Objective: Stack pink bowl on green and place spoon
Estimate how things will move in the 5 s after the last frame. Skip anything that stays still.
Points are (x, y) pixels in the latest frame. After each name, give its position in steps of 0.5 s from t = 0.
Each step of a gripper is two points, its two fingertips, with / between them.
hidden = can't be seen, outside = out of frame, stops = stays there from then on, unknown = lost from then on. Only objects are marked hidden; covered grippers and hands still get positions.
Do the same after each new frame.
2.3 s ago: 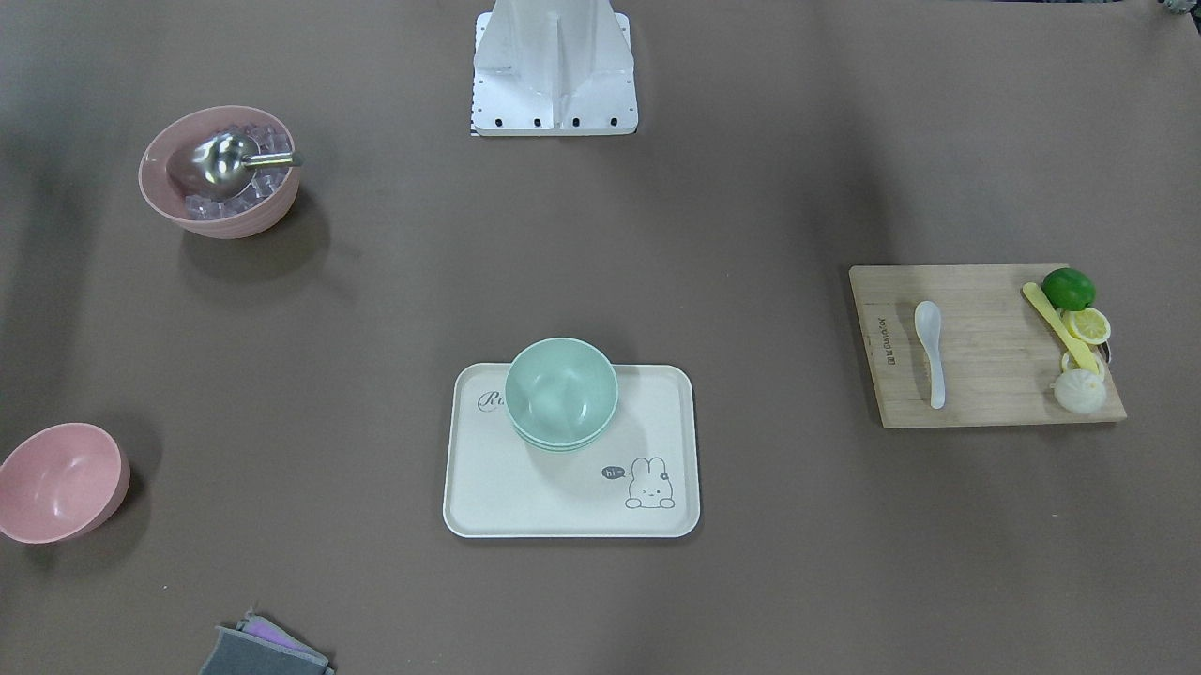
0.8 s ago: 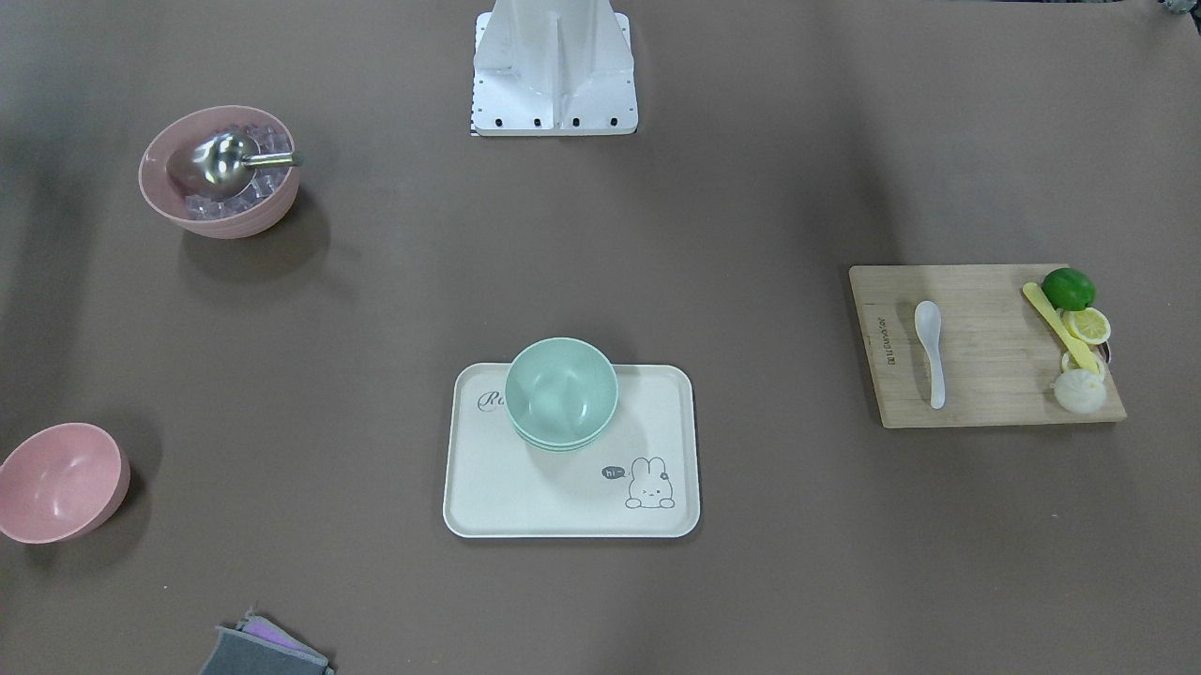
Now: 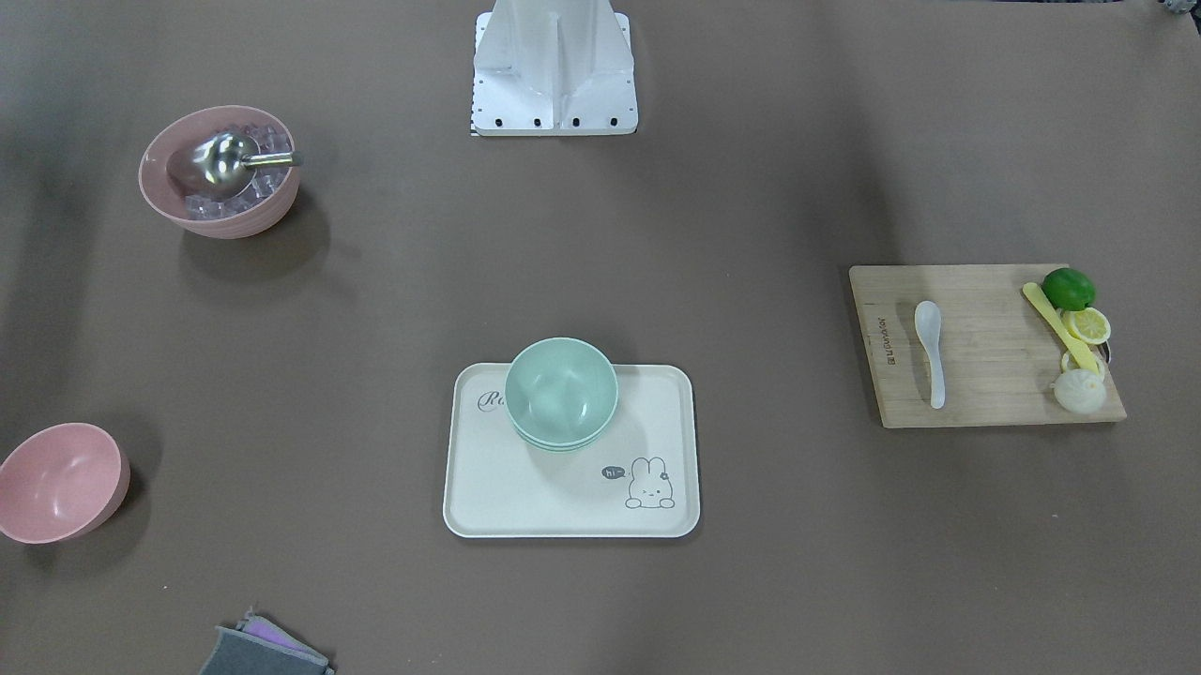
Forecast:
robot's left gripper: outside outside outside outside outside (1187, 336)/(1111, 322) (1053, 354)/(979, 345) (994, 377)/(926, 370) (984, 389)/(917, 380) stops
robot's right gripper: outside outside outside outside outside outside outside outside outside outside (40, 447)/outside

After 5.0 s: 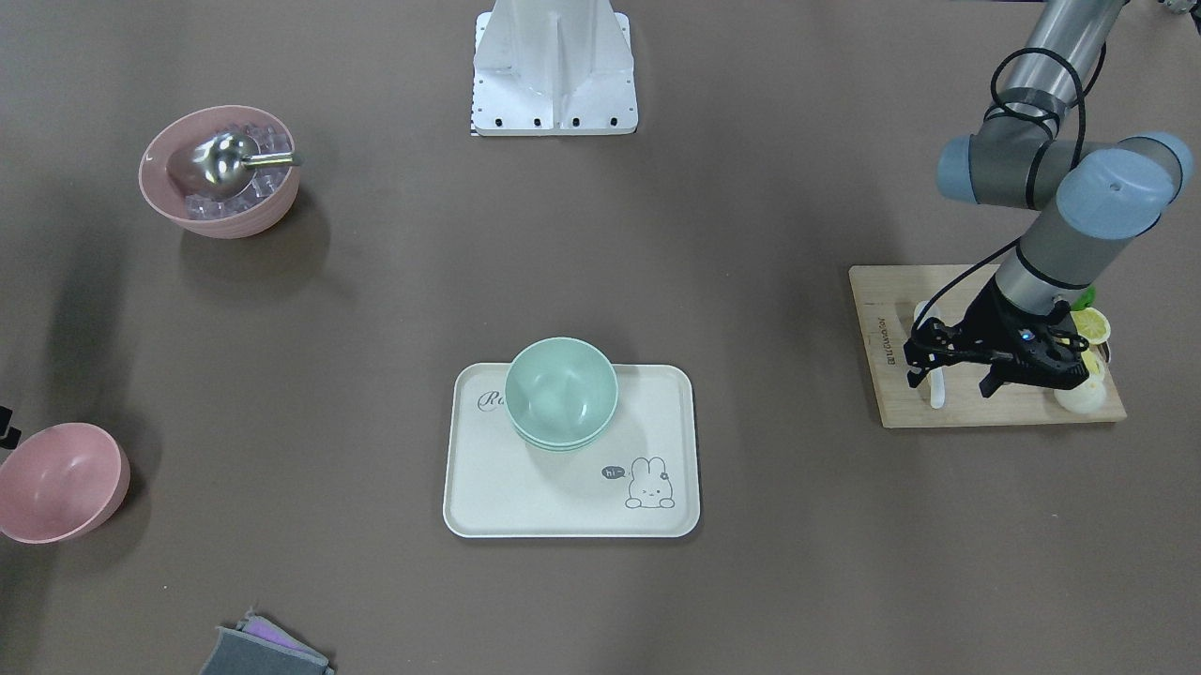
empty pink bowl: (62, 484) (62, 484) (56, 477) (49, 469) (42, 461) (46, 460) (50, 461) (48, 458) (47, 456) (71, 449) (236, 422)
white soup spoon: (931, 351) (931, 351) (931, 351) (931, 351) (931, 351) (931, 351) (931, 348) (930, 337) (929, 325) (928, 317) (925, 333)
robot's left gripper: (979, 394)/(912, 384) (978, 395)/(911, 384) (976, 394)/(909, 384) (976, 393)/(909, 383) (973, 387)/(907, 377) (956, 376)/(905, 368) (948, 375)/(912, 369) (949, 371)/(919, 367) (932, 362)/(921, 360) (939, 333)/(928, 330) (940, 358)/(929, 357)
robot's right gripper: (39, 445)/outside (61, 453)/outside (49, 456)/(37, 457) (20, 458)/(16, 459) (9, 461)/(5, 461) (13, 461)/(10, 461) (14, 463)/(11, 463) (14, 463)/(11, 464) (13, 462)/(10, 463) (12, 457)/(8, 457) (222, 446)/(219, 446)

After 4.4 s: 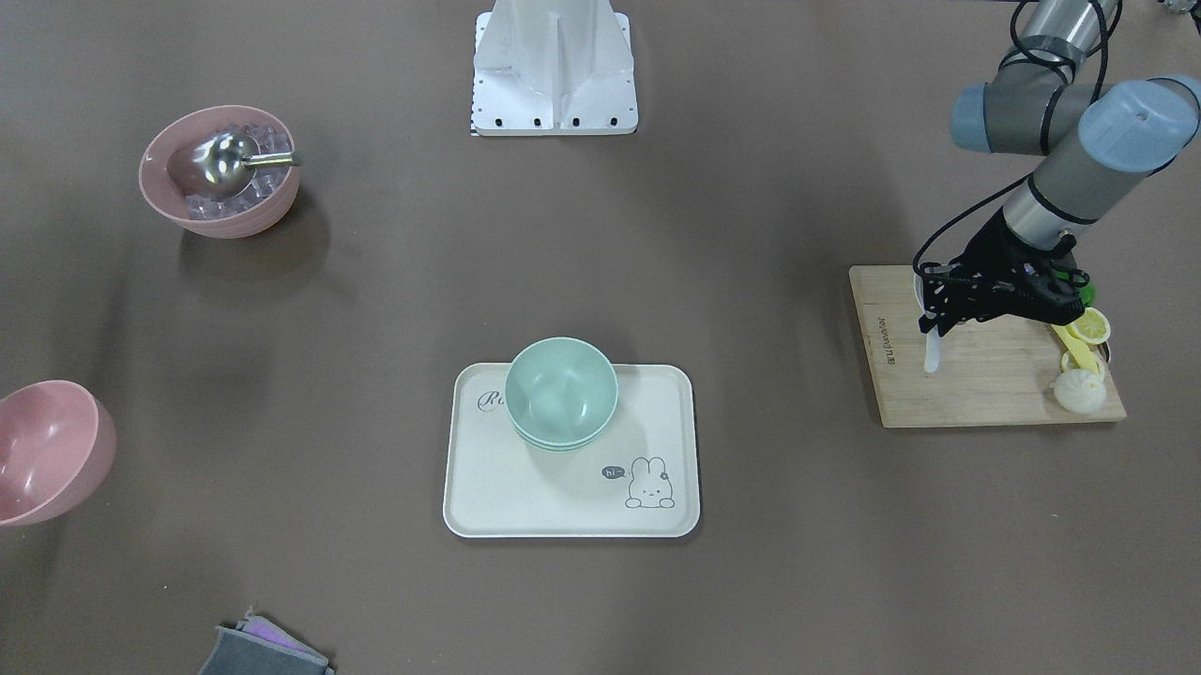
empty pink bowl: (45, 454) (210, 426) (375, 398) (540, 370) (552, 361) (557, 352) (559, 361) (562, 378) stops
white soup spoon: (929, 315) (926, 330) (923, 346) (920, 361) (921, 365) (923, 368) (922, 369) (919, 369) (851, 371) (726, 375) (607, 379)
robot's left gripper: (934, 333)/(923, 331) (943, 354)/(932, 353) (933, 371)/(922, 371) (932, 383)/(921, 383) (933, 386)/(922, 386) (935, 387)/(924, 387) (936, 389)/(925, 389) (936, 390)/(925, 390) (882, 390)/(872, 391) (702, 395)/(691, 396) (620, 398)/(609, 399)
robot's right gripper: (7, 458)/(3, 458) (183, 448)/(180, 448) (407, 413)/(403, 413) (503, 375)/(500, 376) (518, 362)/(515, 362) (517, 360)/(514, 360) (519, 359)/(516, 359) (527, 363)/(496, 365) (489, 374)/(423, 379) (363, 397)/(295, 414) (278, 399)/(208, 425)

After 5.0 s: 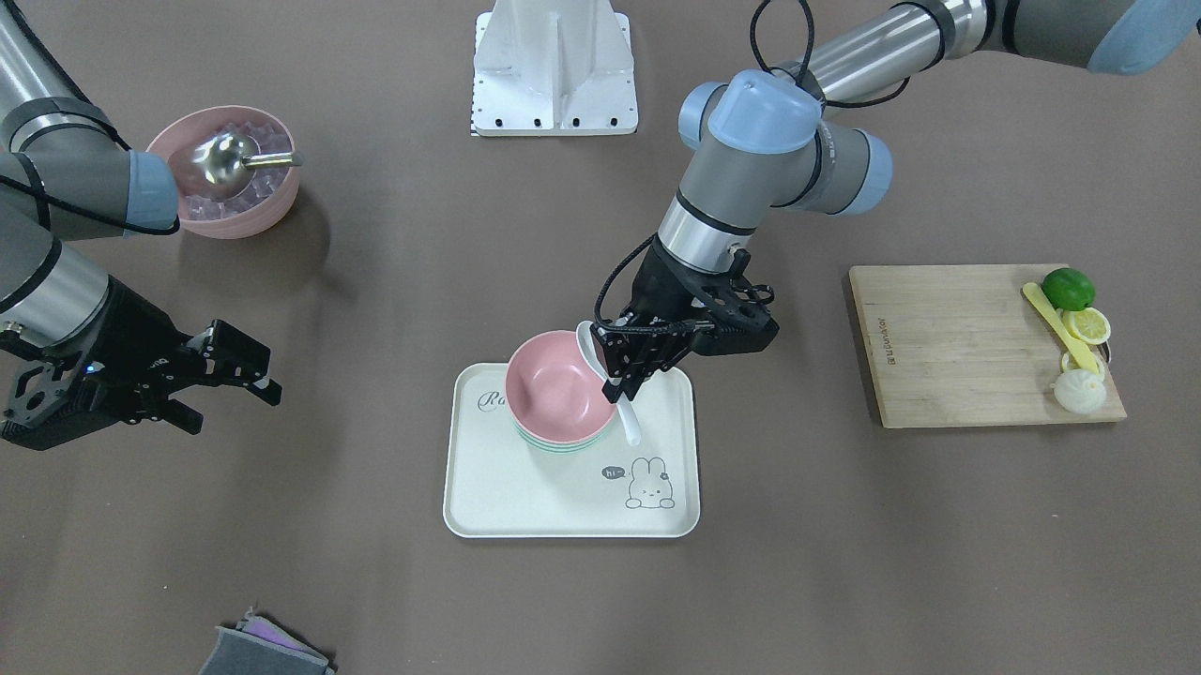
white soup spoon: (608, 379) (581, 390) (580, 416) stops
robot's left gripper: (623, 398)/(611, 400) (586, 387)/(575, 388) (597, 372)/(539, 374) (675, 374)/(611, 379) (895, 373)/(825, 369) (1186, 331)/(1100, 319) outside outside outside outside outside
robot's right gripper: (280, 399)/(210, 425) (265, 394)/(196, 423) (262, 396)/(192, 425) (203, 402)/(130, 434) (32, 418)/outside outside outside outside outside outside outside

